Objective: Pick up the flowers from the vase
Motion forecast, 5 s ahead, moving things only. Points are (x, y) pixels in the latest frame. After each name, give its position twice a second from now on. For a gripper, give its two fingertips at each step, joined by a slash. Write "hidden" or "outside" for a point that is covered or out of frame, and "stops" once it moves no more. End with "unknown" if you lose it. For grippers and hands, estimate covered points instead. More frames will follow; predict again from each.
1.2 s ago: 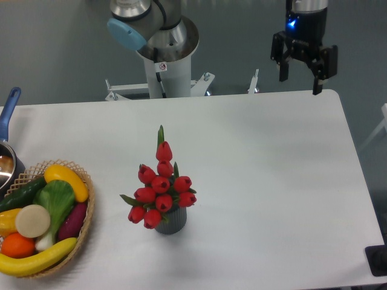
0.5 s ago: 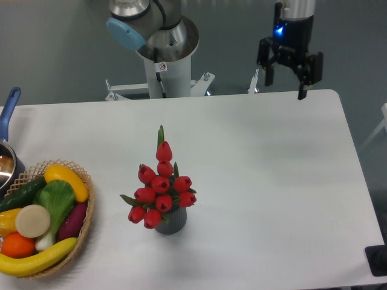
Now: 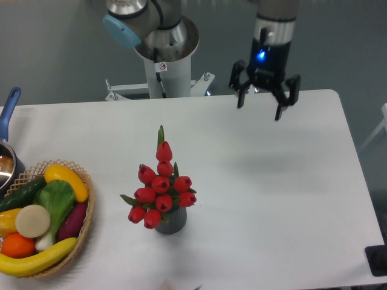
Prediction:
red tulip bouquet: (161, 187) (158, 185) (143, 180) (128, 176) (128, 176) (128, 176) (128, 176) (126, 176) (125, 175) (124, 174) (123, 165)
dark gray ribbed vase: (170, 206) (166, 204) (156, 201) (146, 198) stops
gripper: (277, 116)/(242, 105) (242, 157)/(210, 141) (253, 148)/(219, 134) (221, 161)/(191, 142) (184, 177)/(159, 153) (170, 188)/(146, 161) (156, 193)/(135, 165) (147, 196)/(127, 167) (141, 197)/(126, 176) (140, 194)/(131, 181) (141, 190)/(131, 176)

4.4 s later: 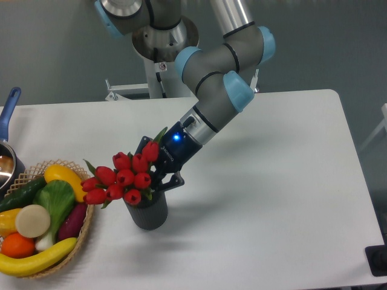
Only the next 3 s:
red tulip bouquet: (124, 176) (123, 167) (123, 159) (123, 143) (165, 127) (216, 113) (283, 110)
gripper: (139, 195)/(129, 181) (142, 193)/(131, 180) (138, 179)/(126, 165) (138, 166)/(124, 152) (154, 154)/(138, 141) (226, 135)/(206, 124) (291, 137)/(270, 129)

